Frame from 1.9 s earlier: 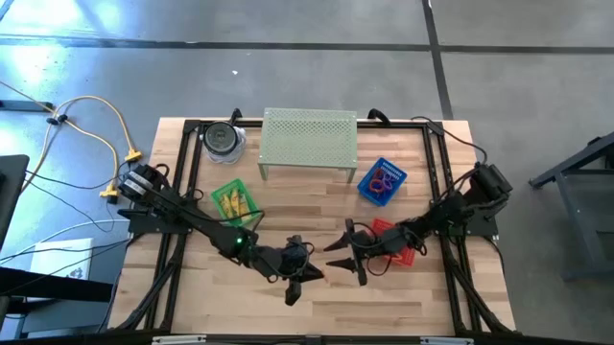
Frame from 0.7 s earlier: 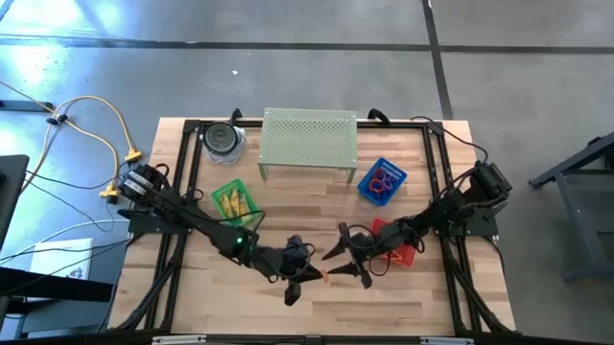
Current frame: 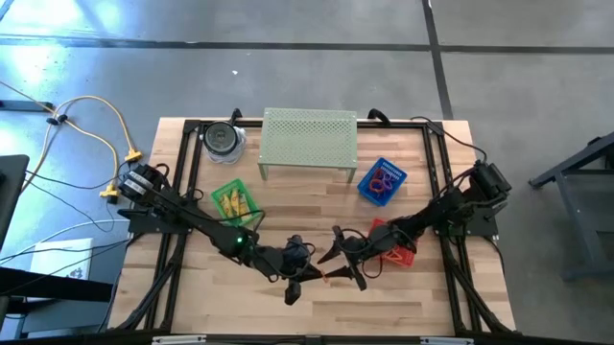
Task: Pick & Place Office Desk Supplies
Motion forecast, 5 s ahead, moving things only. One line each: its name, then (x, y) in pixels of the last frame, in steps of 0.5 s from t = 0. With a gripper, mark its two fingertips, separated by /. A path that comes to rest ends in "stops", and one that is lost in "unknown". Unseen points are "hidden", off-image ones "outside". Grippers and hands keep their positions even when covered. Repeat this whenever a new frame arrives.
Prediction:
orange rubber band: (324, 276) (324, 276) (324, 276) (324, 275) (331, 266) (339, 258) (365, 248) (384, 242) (385, 246) stops
robot's left gripper: (323, 276)/(323, 276) (323, 276)/(323, 276) (323, 276)/(323, 276) (322, 274)/(322, 278) (322, 270)/(323, 280) (319, 270)/(321, 279) (317, 269)/(319, 278) (316, 268)/(318, 277) stops
robot's right gripper: (322, 276)/(318, 265) (320, 278)/(316, 268) (319, 274)/(319, 274) (320, 274)/(320, 274) (323, 268)/(322, 268) (337, 256)/(337, 256) (367, 244)/(367, 244) (387, 233)/(387, 233) (393, 237)/(393, 237) (391, 240)/(392, 238) (393, 245)/(395, 234)

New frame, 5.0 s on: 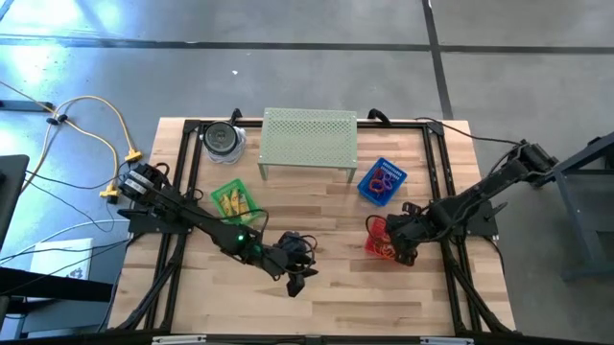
robot's left gripper: (316, 264)/(318, 273) (320, 246)/(322, 256) (282, 196)/(286, 206) (258, 171)/(260, 174) (237, 168)/(237, 168) (248, 188)/(248, 188) (248, 207)/(248, 207) (241, 205)/(241, 205) (235, 209)/(235, 209) (241, 212)/(241, 212) (242, 212)/(242, 212)
robot's right gripper: (393, 245)/(395, 234) (392, 227)/(394, 215) (399, 216)/(398, 203) (425, 199)/(421, 187) (407, 198)/(406, 195) (404, 209)/(404, 209) (400, 210)/(399, 210) (390, 212)/(390, 212) (387, 208)/(387, 208) stops

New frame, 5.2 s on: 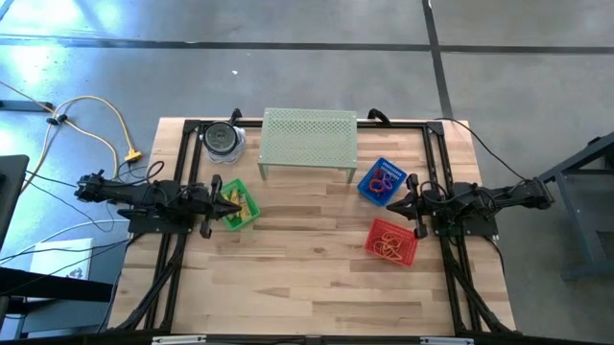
robot's left gripper: (242, 211)/(242, 211) (242, 211)/(242, 211) (239, 206)/(239, 206) (239, 205)/(239, 206) (239, 205)/(239, 205) (239, 205)/(239, 205) (239, 205)/(239, 205) (235, 203)/(235, 203) (240, 198)/(240, 198) (256, 197)/(256, 197) (260, 198)/(260, 198)
robot's right gripper: (386, 207)/(386, 207) (385, 208)/(385, 208) (385, 208)/(385, 208) (385, 208)/(385, 208) (385, 208)/(385, 208) (385, 208)/(385, 208) (385, 208)/(385, 208) (385, 207)/(385, 207) (399, 203)/(399, 202) (380, 189)/(381, 187) (367, 204)/(372, 196)

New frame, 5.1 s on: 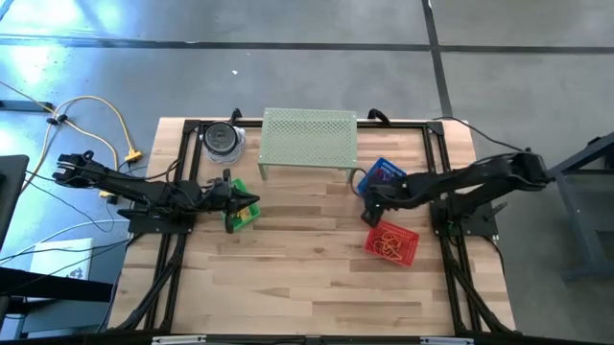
blue basket with scissors: (382, 182) (382, 182) (387, 183) (389, 157) (338, 138) stops
robot's left gripper: (260, 198)/(260, 199) (261, 207)/(261, 209) (263, 209)/(263, 215) (263, 211)/(263, 217) (263, 212)/(263, 218) (263, 212)/(263, 218) (263, 212)/(263, 218) (258, 194)/(259, 200) (258, 215)/(259, 223) (250, 214)/(252, 221) (248, 217)/(251, 224)
robot's right gripper: (366, 204)/(372, 196) (366, 199)/(372, 192) (376, 198)/(376, 198) (377, 179)/(377, 179) (336, 164)/(336, 164) (333, 160)/(333, 160) (328, 159)/(329, 150) (331, 171)/(333, 158) (332, 242)/(331, 228) (323, 255)/(321, 242) (321, 262)/(318, 250)

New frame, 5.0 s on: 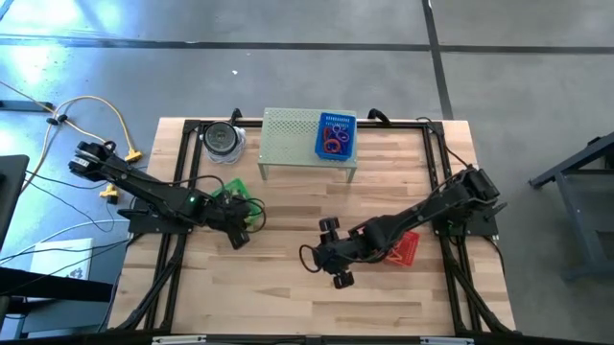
green basket with yellow supplies: (235, 204) (235, 204) (235, 204) (238, 208) (256, 206) (265, 156) (275, 138) (278, 136) stops
robot's left gripper: (248, 217)/(251, 224) (248, 217)/(251, 223) (245, 219)/(248, 225) (248, 227)/(248, 227) (252, 232)/(252, 232) (265, 179)/(265, 180) (276, 158)/(276, 158) (281, 156)/(281, 156) (285, 157)/(285, 157) (283, 151)/(284, 156) (287, 149)/(287, 155)
robot's right gripper: (321, 262)/(318, 250) (323, 272)/(319, 260) (320, 276)/(316, 264) (325, 278)/(321, 266) (329, 283)/(325, 271) (329, 284)/(326, 272) stops

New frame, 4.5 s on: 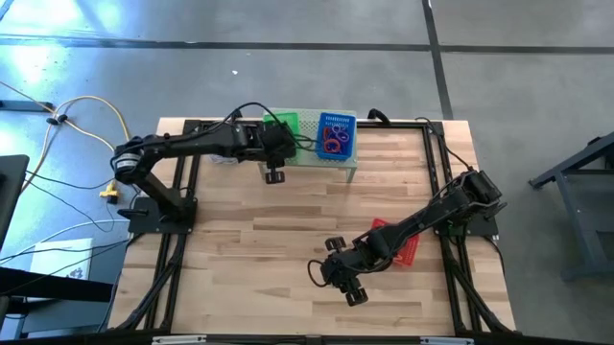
orange rubber band: hidden hidden hidden hidden (386, 248) (386, 248) (386, 248) (386, 248) (388, 236) (386, 231) (378, 194)
red basket with rubber bands: (391, 241) (391, 241) (391, 241) (391, 241) (391, 241) (391, 241) (391, 241) (391, 241) (394, 233) (391, 227) (385, 190)
robot's left gripper: (283, 151)/(284, 156) (287, 149)/(287, 155) (267, 183)/(268, 191) (257, 222)/(257, 230) (261, 233)/(262, 241) (264, 237)/(264, 244) (266, 238)/(266, 245) (272, 235)/(272, 242) (272, 234)/(273, 241) (272, 234)/(273, 242) (268, 246)/(267, 253)
robot's right gripper: (334, 287)/(330, 275) (333, 285)/(329, 273) (336, 287)/(333, 276) (380, 284)/(380, 271) (420, 264)/(416, 252) (421, 259)/(414, 249) (422, 254)/(415, 245) (417, 252)/(410, 243) (407, 252)/(406, 250) (400, 247)/(400, 246) (393, 213)/(393, 213)

